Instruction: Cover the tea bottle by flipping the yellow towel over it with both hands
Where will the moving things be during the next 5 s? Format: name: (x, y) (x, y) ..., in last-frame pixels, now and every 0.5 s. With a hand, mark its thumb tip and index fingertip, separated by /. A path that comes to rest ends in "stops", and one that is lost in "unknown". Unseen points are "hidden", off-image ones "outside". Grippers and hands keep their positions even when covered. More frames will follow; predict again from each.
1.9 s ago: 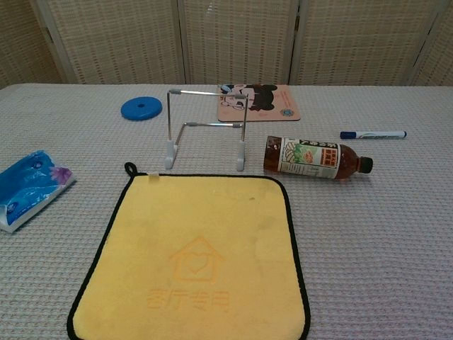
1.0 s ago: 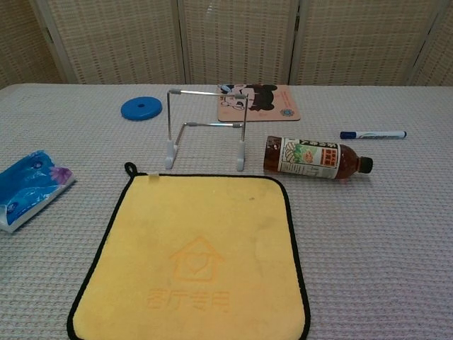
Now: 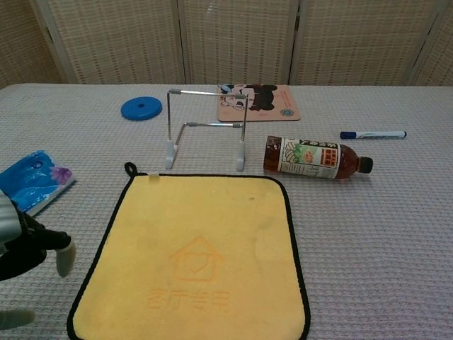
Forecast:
left robot hand: (32, 316)/(64, 273) (62, 339)/(101, 303) (72, 338)/(108, 299) (91, 327)/(122, 292) (91, 317)/(111, 295) (102, 310)/(114, 300) (103, 298)/(112, 291) (99, 294)/(107, 287) stops
right robot hand: outside outside outside outside outside outside outside (428, 234)/(365, 147) (355, 297)/(295, 249) (322, 328)/(273, 297) (305, 339)/(267, 315)

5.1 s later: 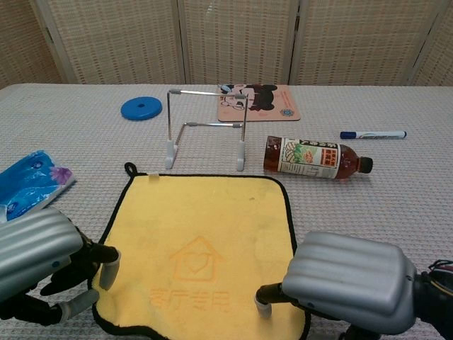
yellow towel with dark backing: (200, 252) (198, 251) (195, 233) (199, 156) (206, 99) (213, 84) (206, 88) (200, 94) (207, 123) stops
left robot hand: (96, 295)/(104, 288) (95, 291)/(103, 284) (93, 234)/(100, 226) (92, 89)/(99, 81) (102, 11)/(106, 4) (117, 0)/(121, 0) (127, 4)/(129, 2) (130, 15)/(128, 8) (139, 27)/(145, 4) (127, 45)/(127, 0) (65, 68)/(62, 9)
right robot hand: (302, 339)/(266, 316) (286, 325)/(274, 317) (270, 271)/(259, 262) (278, 126)/(273, 113) (289, 36)/(288, 20) (289, 28)/(288, 13) (277, 36)/(276, 23) (268, 47)/(265, 36) (276, 67)/(256, 26) (290, 64)/(269, 11) (348, 75)/(319, 17)

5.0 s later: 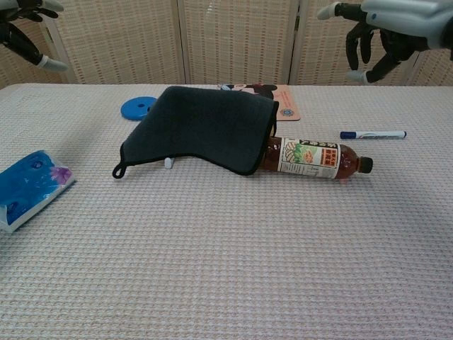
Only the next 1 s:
right robot hand: (348, 75)/(319, 17) (452, 79)/(430, 21) outside

